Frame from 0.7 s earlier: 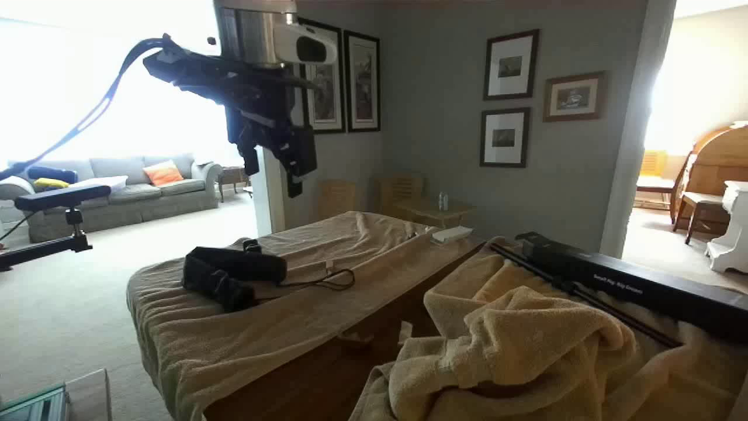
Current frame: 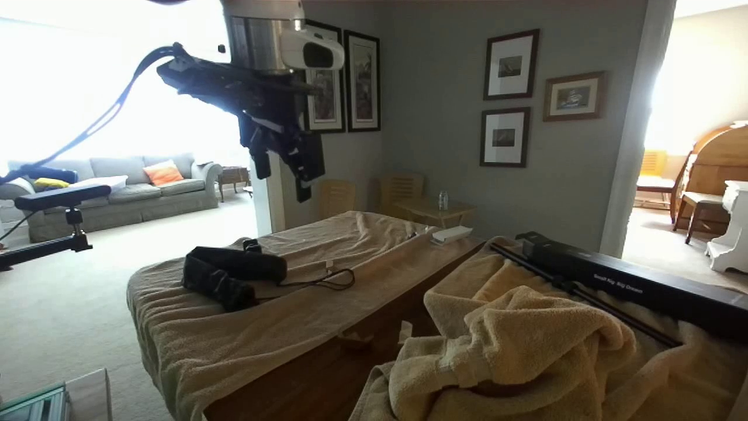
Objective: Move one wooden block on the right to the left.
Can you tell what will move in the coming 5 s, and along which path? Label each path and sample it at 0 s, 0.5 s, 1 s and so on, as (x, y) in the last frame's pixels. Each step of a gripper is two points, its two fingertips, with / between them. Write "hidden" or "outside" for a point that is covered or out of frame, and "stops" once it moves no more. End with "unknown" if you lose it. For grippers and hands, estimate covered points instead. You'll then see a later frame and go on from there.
gripper: (304, 200)/(267, 179) (348, 244)/(311, 223) (360, 254)/(322, 234) (374, 266)/(331, 248) (395, 276)/(351, 266) (419, 298)/(374, 293) (427, 304)/(383, 300) (422, 308)/(379, 304) (420, 325)/(378, 318) (424, 339)/(398, 334) (417, 334)/(406, 332)

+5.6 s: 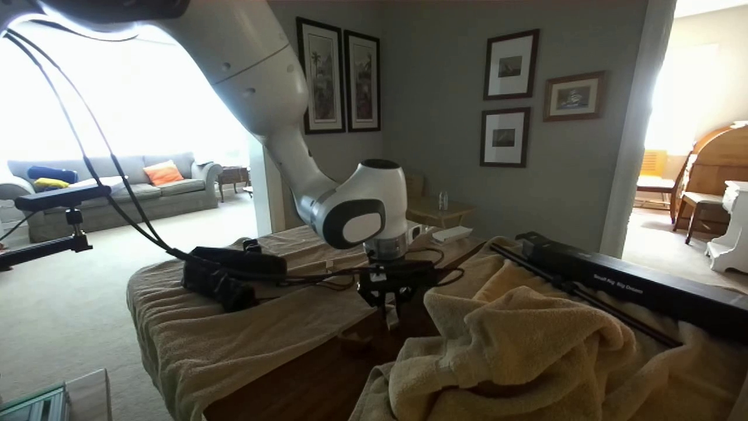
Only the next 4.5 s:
small wooden block: (392, 315) (368, 309) (367, 313) (367, 317) (365, 320) (362, 323) stops
gripper: (396, 316)/(385, 318) (370, 306)/(360, 310) (364, 306)/(354, 312) (365, 313)/(357, 320) (360, 318)/(353, 326) (356, 319)/(347, 330) (360, 303)/(339, 328) (365, 290)/(333, 312) (335, 251)/(310, 265) (314, 223)/(295, 232)

